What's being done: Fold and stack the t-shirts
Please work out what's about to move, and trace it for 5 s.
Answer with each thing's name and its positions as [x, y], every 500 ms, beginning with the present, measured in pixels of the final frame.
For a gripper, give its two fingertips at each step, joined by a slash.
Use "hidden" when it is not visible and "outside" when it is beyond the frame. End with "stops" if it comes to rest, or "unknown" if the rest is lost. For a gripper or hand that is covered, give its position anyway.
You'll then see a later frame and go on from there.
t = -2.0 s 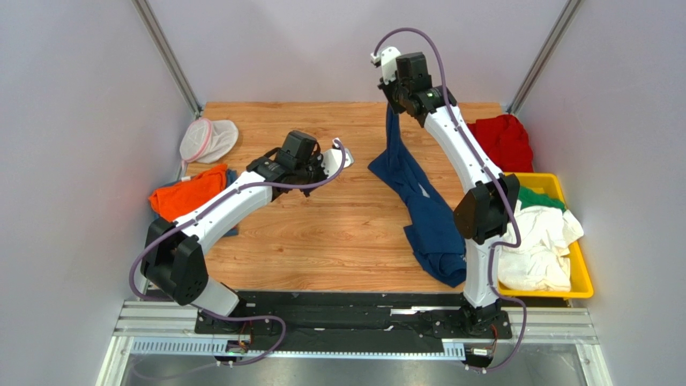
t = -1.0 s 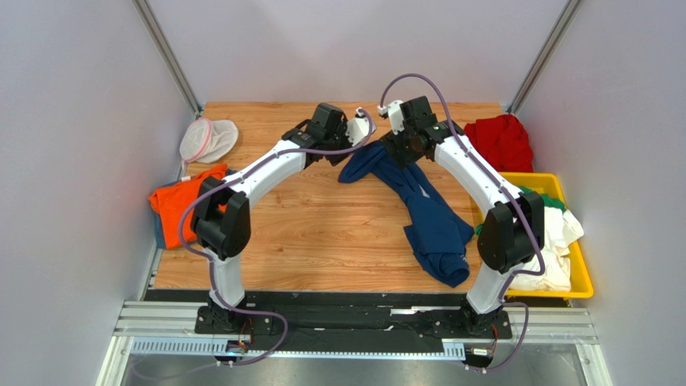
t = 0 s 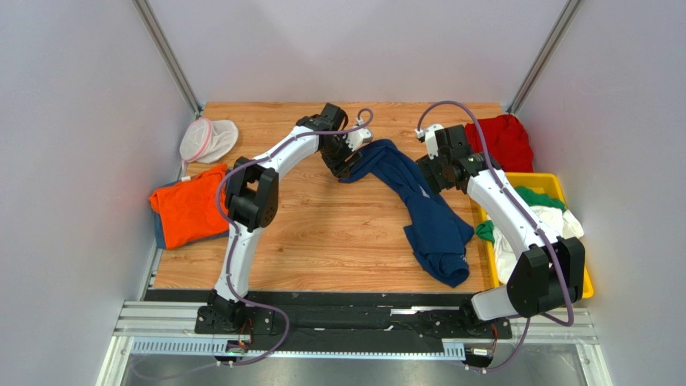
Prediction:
navy t-shirt with Mickey Mouse print: [422, 209] [422, 209] [422, 209] [417, 211] [412, 213] [408, 214] stops
robot's left gripper: [338, 165]/[347, 178] [339, 172]/[347, 184] [348, 182]/[348, 182] [327, 181]/[327, 181] [295, 171]/[295, 171] [285, 174]/[285, 174] [285, 176]/[285, 176] [287, 178]/[287, 178] [285, 176]/[285, 176] stops
robot's right gripper: [436, 185]/[456, 174] [437, 185]/[457, 174] [442, 186]/[463, 176] [446, 201]/[465, 190] [435, 212]/[451, 204] [434, 188]/[446, 187] [429, 196]/[439, 196] [429, 204]/[438, 204] [441, 205]/[451, 205] [456, 225]/[466, 224] [456, 237]/[466, 236]

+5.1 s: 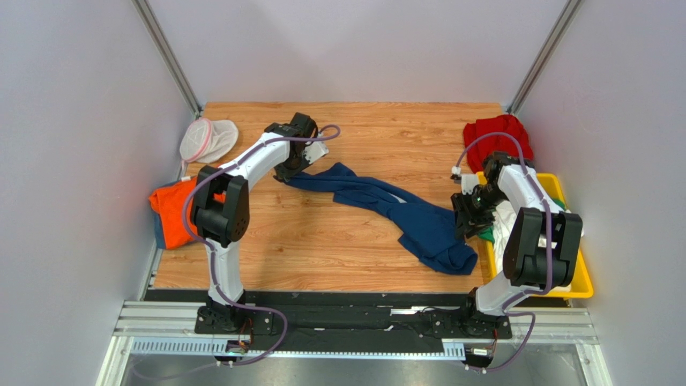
navy t-shirt with Mickey Mouse print: [406, 214] [406, 214] [406, 214] [406, 214] [401, 205] [379, 169] [375, 137] [369, 151] [365, 164] [375, 107] [371, 82]
robot's left gripper: [280, 177]/[280, 177] [280, 177]/[280, 177] [280, 176]/[280, 176] [280, 176]/[280, 176] [287, 164]/[287, 164] [271, 87]/[271, 87] [242, 53]/[242, 53] [190, 105]/[190, 105] [210, 57]/[210, 57] [231, 9]/[231, 9] [219, 57]/[219, 57]
robot's right gripper: [456, 238]/[466, 236] [456, 238]/[465, 237] [457, 237]/[462, 237] [459, 237]/[459, 237] [469, 181]/[469, 181] [490, 99]/[490, 99] [511, 59]/[511, 59] [561, 88]/[561, 88] [551, 49]/[551, 49] [540, 9]/[540, 9] [545, 49]/[545, 49]

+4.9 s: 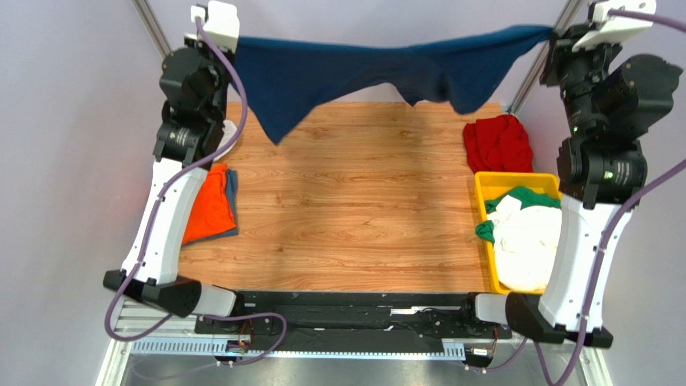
navy t-shirt with Mickey Mouse print: [370, 71] [382, 166] [381, 173] [378, 181] [375, 188] [375, 190] [384, 171] [366, 109] [375, 154] [365, 165] [374, 64]
robot's left gripper: [212, 39]/[212, 39] [260, 166]/[260, 166] [269, 187]/[269, 187] [259, 218]/[259, 218] [254, 238]/[254, 238] [254, 248]/[254, 248] [262, 164]/[262, 164] [223, 50]/[223, 50] [169, 94]/[169, 94] [226, 50]/[226, 50] [212, 5]/[212, 5]
robot's right gripper: [558, 30]/[558, 30] [469, 178]/[469, 178] [464, 206]/[464, 206] [466, 236]/[466, 236] [467, 248]/[467, 248] [473, 250]/[473, 250] [488, 159]/[488, 159] [531, 58]/[531, 58] [602, 89]/[602, 89] [553, 41]/[553, 41] [547, 5]/[547, 5]

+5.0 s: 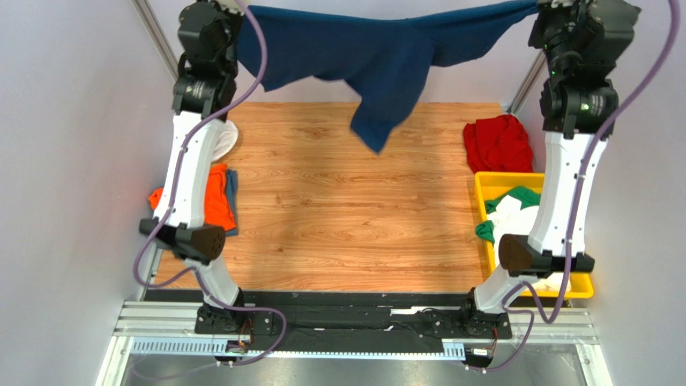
navy t-shirt with Mickey Mouse print: [375, 55] [380, 129] [378, 160] [378, 172] [378, 181] [375, 187] stops
robot's left gripper: [210, 6]/[210, 6] [238, 112]/[238, 112] [277, 194]/[277, 194] [274, 216]/[274, 216] [272, 233]/[272, 233] [270, 244]/[272, 247] [267, 218]/[276, 236] [267, 126]/[284, 140] [276, 132]/[289, 144] [277, 144]/[287, 156] [281, 155]/[289, 166]
robot's right gripper: [551, 4]/[551, 4] [504, 105]/[504, 105] [471, 195]/[471, 195] [480, 216]/[480, 216] [487, 232]/[487, 232] [486, 246]/[488, 244] [485, 243]/[498, 231] [459, 144]/[480, 137] [427, 144]/[444, 137] [429, 154]/[446, 147] [430, 155]/[447, 148]

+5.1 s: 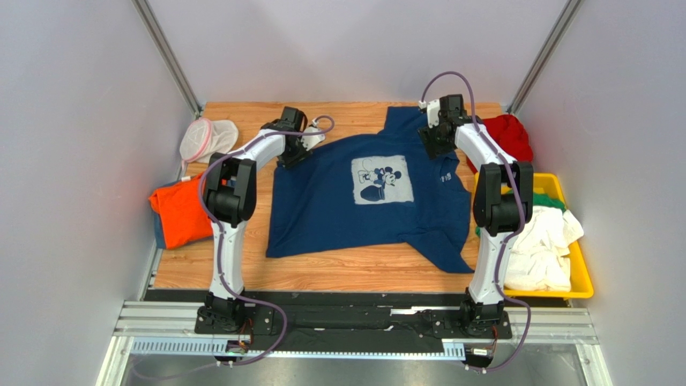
robot's left gripper: [282, 156]/[288, 166] [279, 148]/[285, 158] [273, 140]/[278, 150] [268, 133]/[273, 142] [263, 134]/[272, 147] [267, 158]/[278, 172] [280, 185]/[288, 198] [279, 187]/[287, 199] stops
robot's right gripper: [431, 156]/[448, 149] [433, 160]/[449, 153] [436, 162]/[452, 155] [437, 159]/[453, 152] [435, 160]/[452, 152] [432, 199]/[447, 190] [428, 225]/[439, 215] [428, 237]/[435, 229] [424, 239]/[431, 232] [422, 237]/[424, 235] [422, 245]/[422, 245]

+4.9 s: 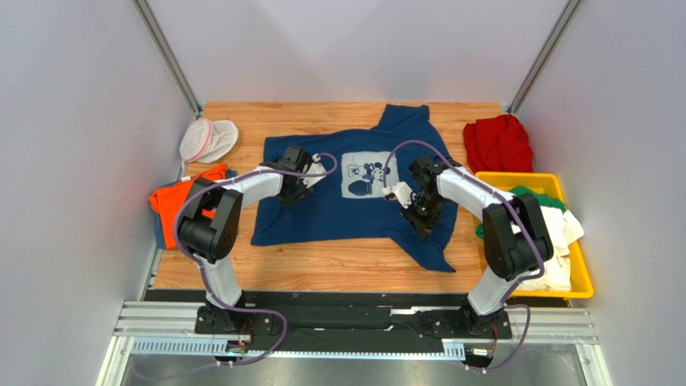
navy t-shirt with Mickey Mouse print: [362, 186] [363, 198] [363, 200] [363, 200] [363, 200] [363, 200] [363, 200] [362, 198] stops
robot's left gripper: [278, 189]/[286, 201] [276, 199]/[284, 212] [274, 200]/[282, 213] [273, 160]/[286, 174] [268, 141]/[281, 153] [270, 142]/[281, 154] [269, 143]/[278, 156] [264, 139]/[273, 152] [265, 135]/[274, 148] [270, 137]/[280, 151] [262, 155]/[274, 169]
robot's right gripper: [422, 239]/[422, 239] [425, 262]/[425, 262] [426, 268]/[431, 258] [429, 198]/[444, 184] [428, 152]/[444, 143] [427, 152]/[442, 143] [426, 154]/[441, 146] [429, 150]/[443, 141] [433, 145]/[448, 137] [434, 150]/[449, 142] [438, 185]/[451, 177]

